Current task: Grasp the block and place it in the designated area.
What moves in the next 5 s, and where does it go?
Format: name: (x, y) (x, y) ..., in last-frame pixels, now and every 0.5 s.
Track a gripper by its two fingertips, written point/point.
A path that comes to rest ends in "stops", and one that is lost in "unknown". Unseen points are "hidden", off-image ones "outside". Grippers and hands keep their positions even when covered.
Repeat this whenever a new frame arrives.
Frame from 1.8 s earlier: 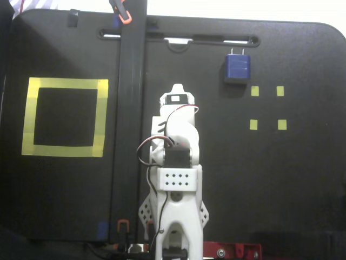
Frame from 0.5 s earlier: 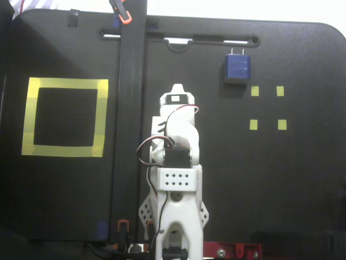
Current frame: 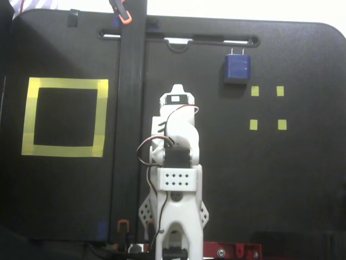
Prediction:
gripper: (178, 88)/(178, 88) (179, 72)/(179, 72) (182, 34)/(182, 34) (192, 34)/(192, 34) (242, 54)/(242, 54) (251, 51)/(251, 51) (262, 31)/(262, 31) (261, 47)/(261, 47) (256, 59)/(256, 59) (259, 49)/(259, 49) (255, 50)/(255, 50)

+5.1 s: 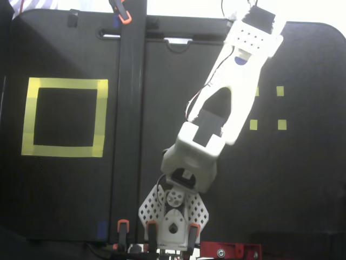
gripper: (256, 49)/(256, 49) (246, 56)/(246, 56) (249, 53)/(227, 54) (255, 55)/(218, 56) (259, 59)/(220, 59) (259, 66)/(222, 66) (255, 70)/(219, 69) (252, 69)/(217, 68) (252, 69)/(218, 68) (254, 69)/(230, 68) (254, 69)/(230, 68)

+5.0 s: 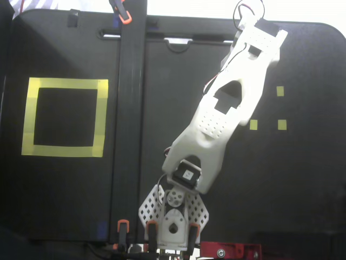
blue plug charger block: hidden hidden hidden hidden (176, 74) hidden (86, 98) (74, 108) (74, 109) (74, 111) (75, 113)
gripper: (254, 69)/(230, 68) (256, 65)/(231, 64) (249, 69)/(222, 69) (232, 83)/(206, 83) (208, 74)/(181, 73) (151, 72)/(124, 72) (103, 96)/(76, 96) (91, 107)/(64, 107) (91, 109)/(66, 109) (89, 115)/(65, 113) (90, 116)/(66, 115)

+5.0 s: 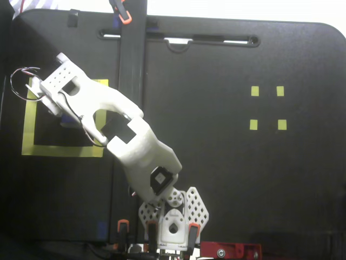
gripper: (90, 116)/(66, 115) (91, 118)/(52, 117) (91, 115)/(50, 115) (92, 107)/(46, 106) (98, 109)/(51, 108) (99, 109)/(77, 108) (96, 106)/(96, 106) (93, 102)/(93, 102) (95, 94)/(95, 94) (147, 67)/(147, 67) (193, 68)/(193, 68)

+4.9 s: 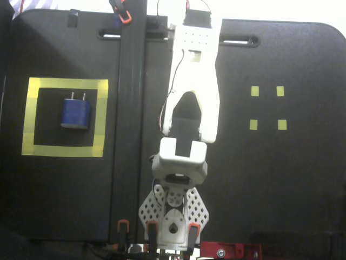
gripper: (192, 68)/(192, 68) (197, 55)/(197, 55) (196, 33)/(196, 33) (189, 37)/(189, 37) (185, 53)/(185, 53) (181, 87)/(181, 87) stops

